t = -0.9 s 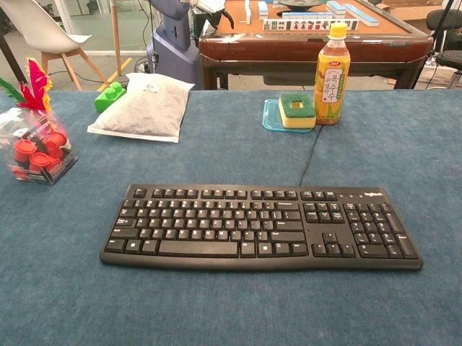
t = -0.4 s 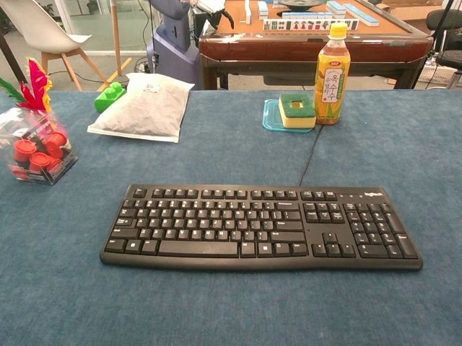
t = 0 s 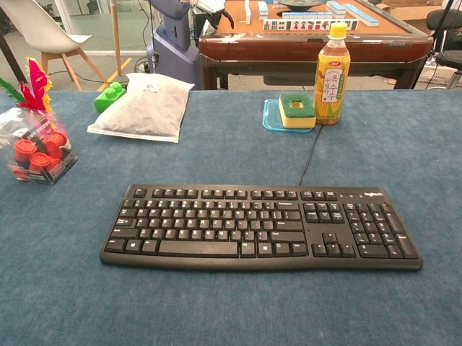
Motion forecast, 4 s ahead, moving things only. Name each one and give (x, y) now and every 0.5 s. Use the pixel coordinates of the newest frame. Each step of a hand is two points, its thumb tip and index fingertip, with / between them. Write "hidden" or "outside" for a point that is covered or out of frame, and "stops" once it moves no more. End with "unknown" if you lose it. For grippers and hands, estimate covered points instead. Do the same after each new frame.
robot hand: outside (448, 146)/(418, 153) (380, 163)/(355, 173) (358, 181)/(338, 192) (346, 195)/(329, 207) (342, 203)/(326, 216) (341, 202)/(324, 215) (388, 144)/(361, 160) outside

